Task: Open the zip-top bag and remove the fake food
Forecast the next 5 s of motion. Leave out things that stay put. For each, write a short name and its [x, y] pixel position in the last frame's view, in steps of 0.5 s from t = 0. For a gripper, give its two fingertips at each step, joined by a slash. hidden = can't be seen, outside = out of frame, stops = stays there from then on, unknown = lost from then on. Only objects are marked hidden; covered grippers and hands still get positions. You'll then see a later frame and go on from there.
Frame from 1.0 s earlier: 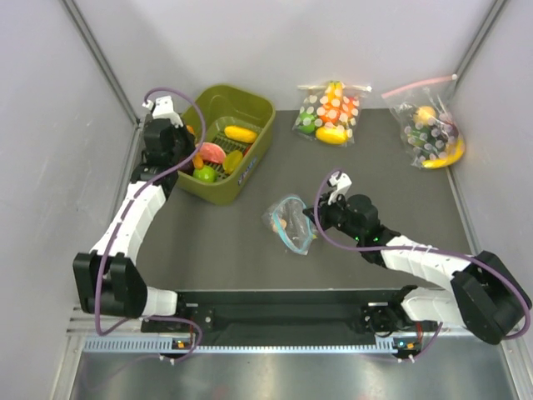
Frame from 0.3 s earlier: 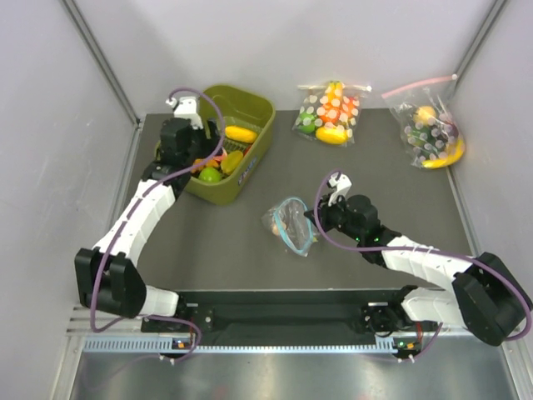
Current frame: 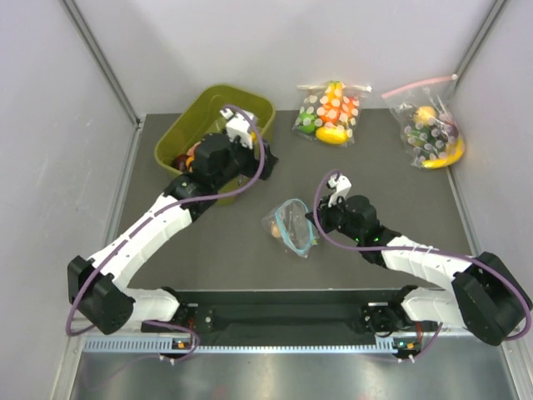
clear zip-top bag with blue seal: [291, 227] [304, 220] [311, 220] [311, 225] [306, 227] [304, 228] [303, 228] [304, 227] [302, 229] stops
small tan fake food piece: [277, 229] hidden hidden hidden hidden hidden hidden [315, 209] hidden hidden hidden
robot's left gripper: [254, 150]/[276, 158] [301, 191]/[318, 205] [307, 212]/[322, 222] [306, 211]/[321, 220] [301, 213]/[317, 223] [295, 212]/[311, 223] [297, 210]/[311, 219] [303, 212]/[310, 216] [303, 216]/[304, 217] [303, 205]/[317, 215] [296, 210]/[310, 219]
robot's right gripper: [306, 214]/[306, 214] [321, 203]/[321, 203] [322, 205]/[322, 205] [324, 210]/[324, 210] [320, 215]/[320, 215] [318, 218]/[318, 218] [315, 221]/[315, 221] [314, 223]/[314, 223] [314, 223]/[314, 223] [312, 227]/[312, 227] [311, 229]/[311, 229]

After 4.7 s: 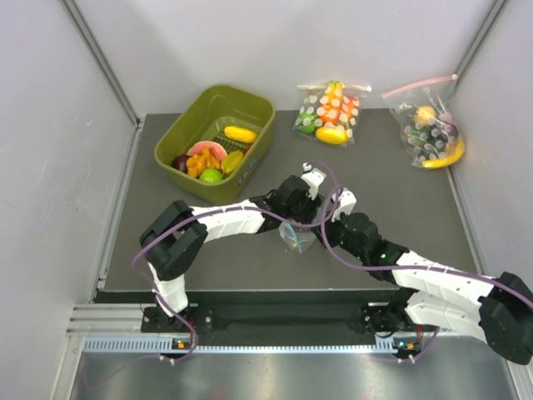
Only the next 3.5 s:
clear zip-top bag with blue seal: [300, 229] [300, 231] [299, 232] [298, 233] [300, 232] [303, 228] [308, 227] [312, 226]
robot's left gripper: [301, 206]/[315, 215] [294, 211]/[308, 221] [296, 217]/[302, 222] [302, 216]/[308, 220] [300, 217]/[305, 221] [240, 157]/[248, 158] [188, 157]/[216, 155] [188, 152]/[217, 150]
robot's right gripper: [312, 227]/[312, 227] [311, 229]/[311, 229] [312, 230]/[312, 230] [316, 229]/[316, 229] [321, 230]/[321, 230] [329, 225]/[329, 225] [331, 221]/[331, 221] [321, 217]/[345, 210]

